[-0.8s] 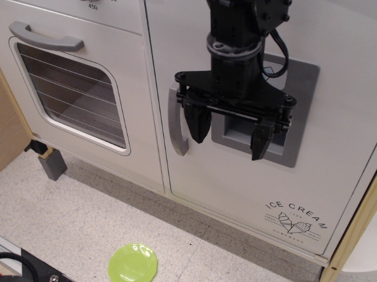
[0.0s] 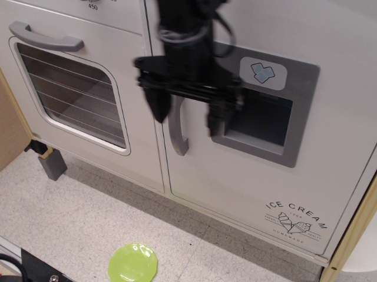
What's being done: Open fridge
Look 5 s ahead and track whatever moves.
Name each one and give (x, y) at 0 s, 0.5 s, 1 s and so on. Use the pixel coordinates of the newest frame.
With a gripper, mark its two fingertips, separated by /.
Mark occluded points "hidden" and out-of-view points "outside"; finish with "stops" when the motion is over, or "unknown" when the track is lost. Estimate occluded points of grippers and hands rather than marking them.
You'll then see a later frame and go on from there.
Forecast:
white toy fridge door: (259, 106) (259, 106) (259, 106) (259, 106) (259, 106) (255, 111) (248, 119) (250, 115) stops
black robot gripper: (160, 122)/(214, 136) (137, 106)/(183, 118) (147, 117)/(188, 132) (158, 117)/(193, 131) (164, 114)/(187, 122) (155, 127)/(171, 133) (140, 145)/(160, 153) (87, 129)/(134, 129) (48, 94)/(101, 77) (44, 65)/(93, 40) (68, 58)/(110, 35)

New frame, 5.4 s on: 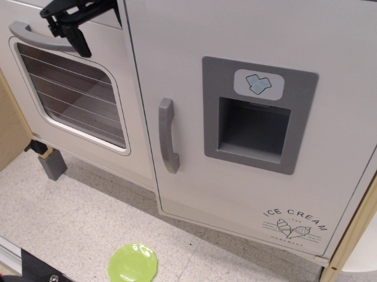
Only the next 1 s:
white toy fridge door: (251, 115) (245, 127) (245, 150)
black robot gripper: (88, 57)/(125, 34) (93, 83)/(136, 62) (97, 130)/(149, 111)

